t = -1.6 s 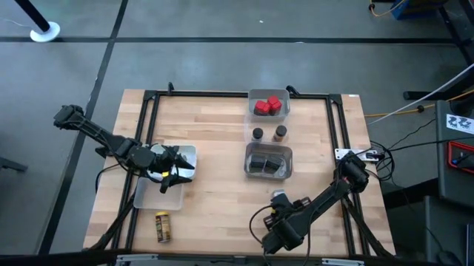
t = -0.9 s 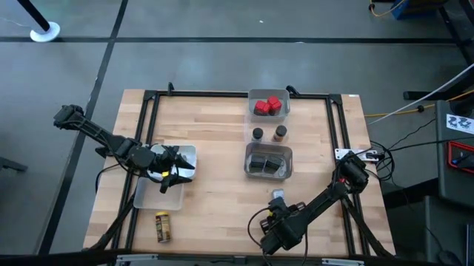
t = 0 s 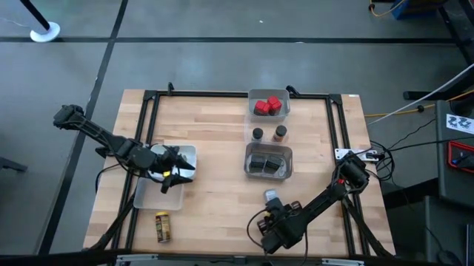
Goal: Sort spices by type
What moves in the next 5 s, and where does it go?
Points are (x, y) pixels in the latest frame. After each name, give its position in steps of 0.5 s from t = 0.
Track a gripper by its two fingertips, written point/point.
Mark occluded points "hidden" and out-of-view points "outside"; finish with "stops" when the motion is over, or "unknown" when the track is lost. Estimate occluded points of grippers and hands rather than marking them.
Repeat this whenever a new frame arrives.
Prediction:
white-capped spice bottle: (273, 201) (247, 204) (222, 207) (209, 208) (204, 207) (203, 204) (201, 203) (200, 202) (194, 190) (187, 171) (182, 160)
robot's left gripper: (195, 170)/(193, 181) (205, 184)/(201, 196) (204, 203)/(196, 216) (205, 201)/(198, 215) (204, 200)/(197, 213) (205, 199)/(198, 212) (206, 199)/(201, 210) (206, 199)/(201, 209) (200, 190)/(196, 200) (188, 168)/(187, 177) (179, 159)/(180, 167)
robot's right gripper: (271, 214)/(280, 210) (240, 228)/(247, 220) (219, 222)/(225, 215) (212, 225)/(219, 220) (204, 219)/(211, 217) (201, 213)/(208, 214) (199, 211)/(206, 213) (199, 213)/(206, 213) (200, 212)/(206, 208) (205, 211)/(211, 205) (210, 218)/(215, 210)

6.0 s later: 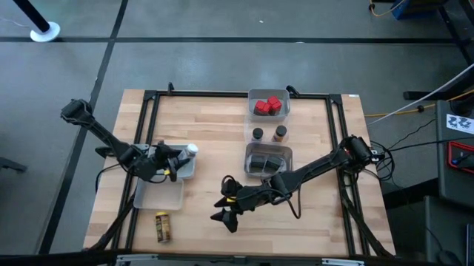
robot's left gripper: (187, 153)/(190, 159) (186, 150)/(189, 157) (185, 149)/(190, 159) (188, 151)/(191, 162) (188, 171)/(184, 183) (176, 200)/(173, 206) (144, 231)/(154, 233) (148, 225)/(159, 227) (158, 230)/(168, 232) (157, 226)/(167, 229) (159, 222)/(169, 226)
robot's right gripper: (210, 217)/(215, 206) (210, 215)/(214, 203) (210, 214)/(214, 203) (210, 214)/(214, 203) (212, 215)/(216, 204) (212, 215)/(216, 204) (213, 215)/(218, 203) (217, 215)/(221, 202) (217, 215)/(221, 203) (219, 218)/(223, 205) (221, 223)/(224, 209)

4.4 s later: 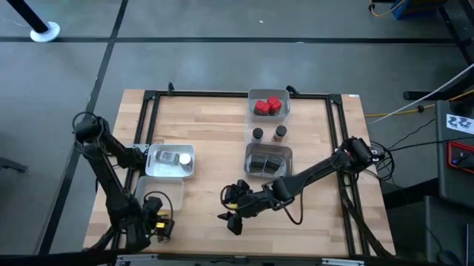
yellow-capped spice bottle: (163, 227) (163, 227) (165, 227) (168, 224) (172, 211) (177, 198) (177, 185) (177, 181) (178, 183) (174, 185) (171, 193)
robot's left gripper: (157, 228)/(168, 231) (158, 222)/(169, 225) (160, 222)/(169, 227) (168, 231)/(174, 236) (185, 229)/(188, 235) (182, 193)/(185, 203) (180, 179)/(184, 189) (179, 174)/(183, 183) (181, 178)/(184, 187) (179, 178)/(184, 190) (179, 184)/(183, 198)

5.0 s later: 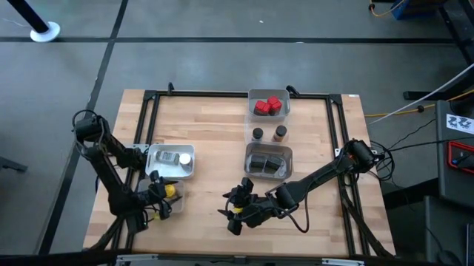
robot's left gripper: (179, 184)/(183, 198) (175, 177)/(180, 192) (162, 135)/(167, 152) (153, 110)/(157, 123) (163, 128)/(166, 138) (173, 141)/(177, 149) (207, 152)/(208, 166) (189, 147)/(185, 163) (180, 141)/(177, 156) (185, 148)/(182, 162) (187, 151)/(185, 165)
robot's right gripper: (218, 210)/(223, 196) (220, 209)/(225, 195) (257, 178)/(260, 161) (286, 155)/(287, 137) (283, 143)/(283, 130) (285, 138)/(283, 128) (294, 143)/(290, 133) (314, 145)/(311, 133) (304, 152)/(300, 143) (300, 158)/(298, 148) (301, 165)/(297, 154)

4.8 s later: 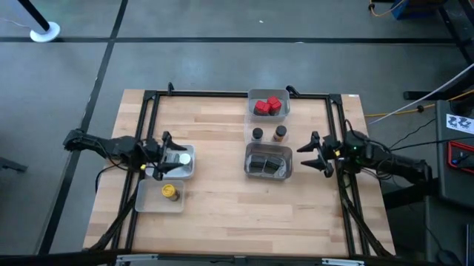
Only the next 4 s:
robot's right gripper: (301, 162)/(297, 151) (298, 161)/(296, 150) (296, 155)/(297, 143) stops

